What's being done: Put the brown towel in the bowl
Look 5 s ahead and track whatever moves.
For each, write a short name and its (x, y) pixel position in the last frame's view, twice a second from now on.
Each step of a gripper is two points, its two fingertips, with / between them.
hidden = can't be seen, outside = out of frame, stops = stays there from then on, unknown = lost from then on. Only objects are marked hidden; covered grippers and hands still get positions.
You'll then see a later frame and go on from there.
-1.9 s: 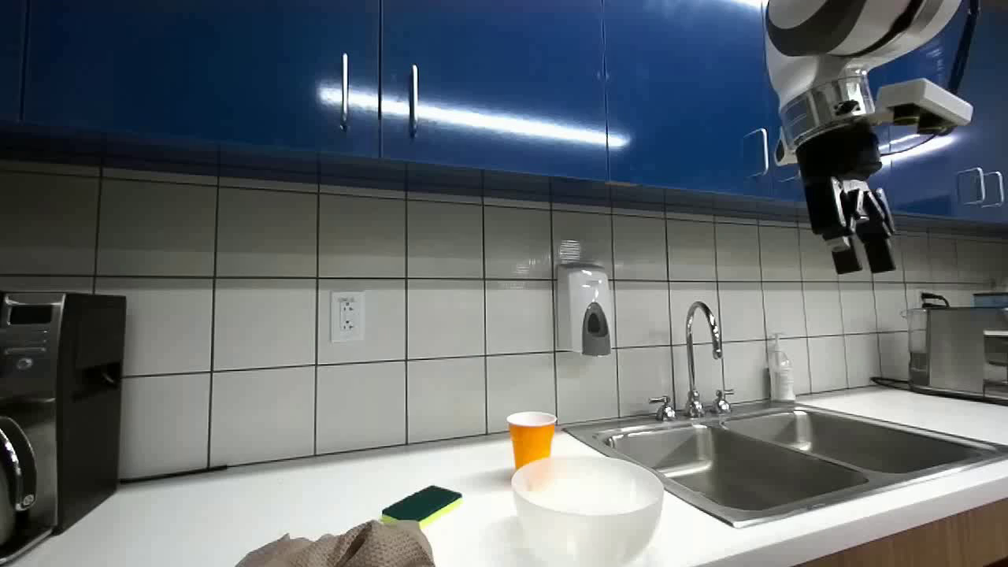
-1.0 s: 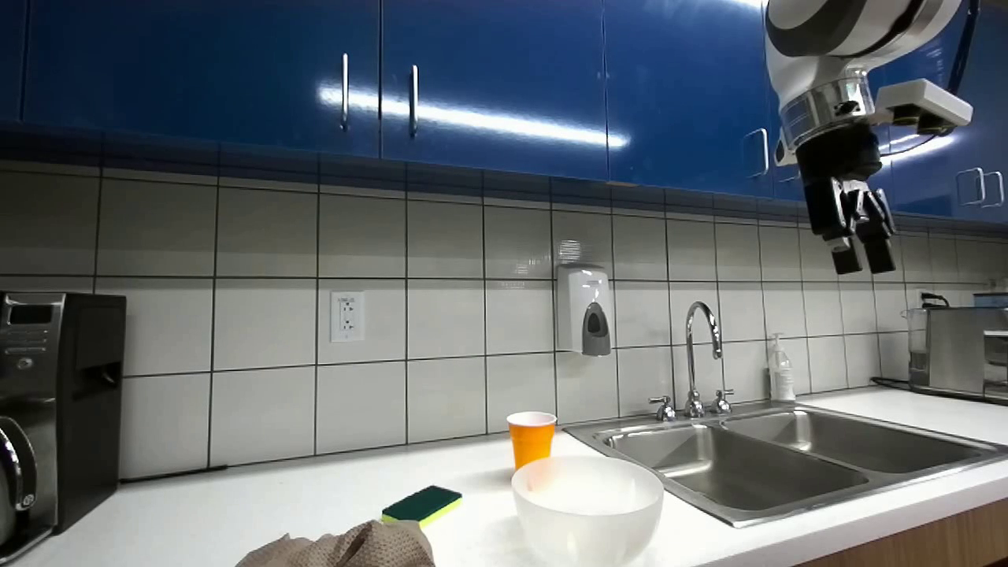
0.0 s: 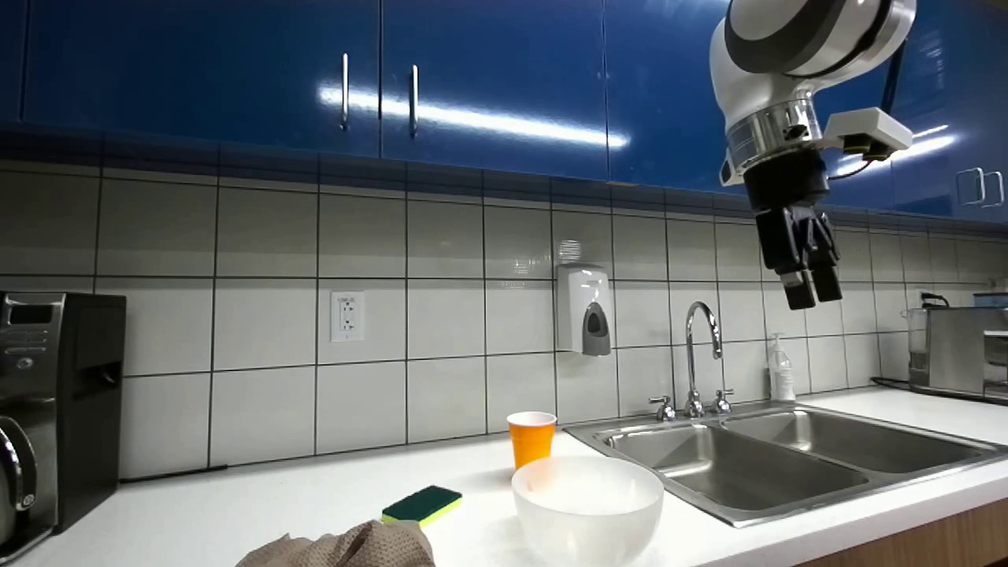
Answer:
gripper: (827, 301)/(807, 308) (784, 318)/(766, 326) (727, 343)/(713, 358) (651, 351)/(633, 368) (580, 363)/(557, 383) (516, 396)/(492, 422) (469, 434)/(442, 466) (420, 466)/(392, 507) (400, 488)/(370, 533) (400, 485)/(369, 530) (397, 480)/(365, 524)

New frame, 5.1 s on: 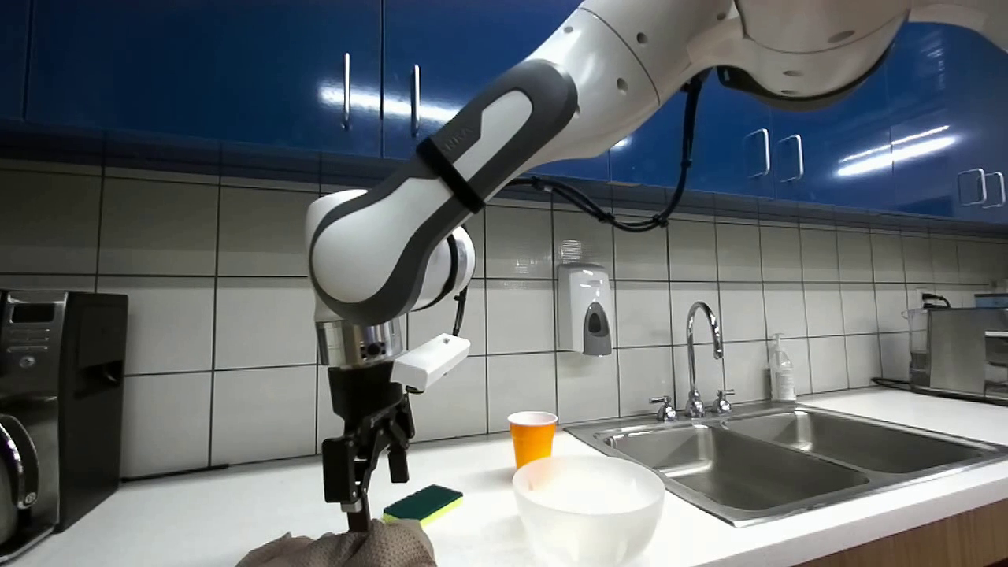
brown towel: (342, 553) (342, 553) (342, 553) (342, 553) (342, 553) (345, 553) (355, 548) (358, 534) (363, 511) (407, 482) (475, 443)
gripper: (397, 482)/(365, 526) (385, 513)/(353, 564) (371, 545)/outside (365, 543)/outside (354, 550)/outside (352, 556)/(350, 559) (375, 533)/(372, 537) (381, 494)/(377, 498) (392, 447)/(388, 450) (432, 414)/(427, 417) (498, 372)/(494, 374)

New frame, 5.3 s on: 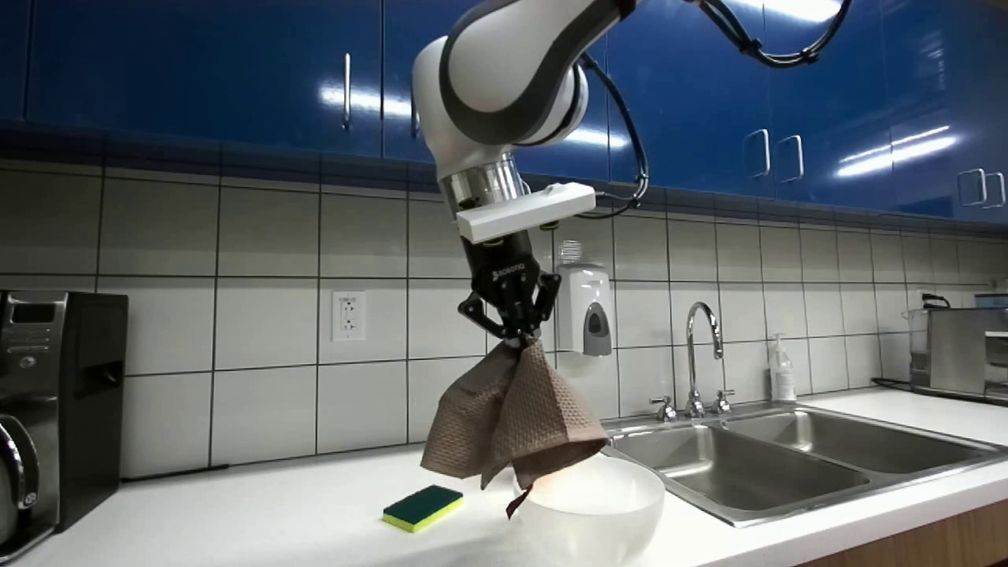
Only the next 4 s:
brown towel: (513, 421) (550, 445) (587, 469) (614, 489) (606, 491) (599, 494) stops
gripper: (531, 360)/(527, 362) (582, 358)/(579, 360) (615, 386)/(612, 388) (631, 449)/(628, 451) (616, 451)/(613, 453) (598, 448)/(595, 450) (596, 460)/(571, 474) (582, 416)/(527, 445) (584, 384)/(522, 412)

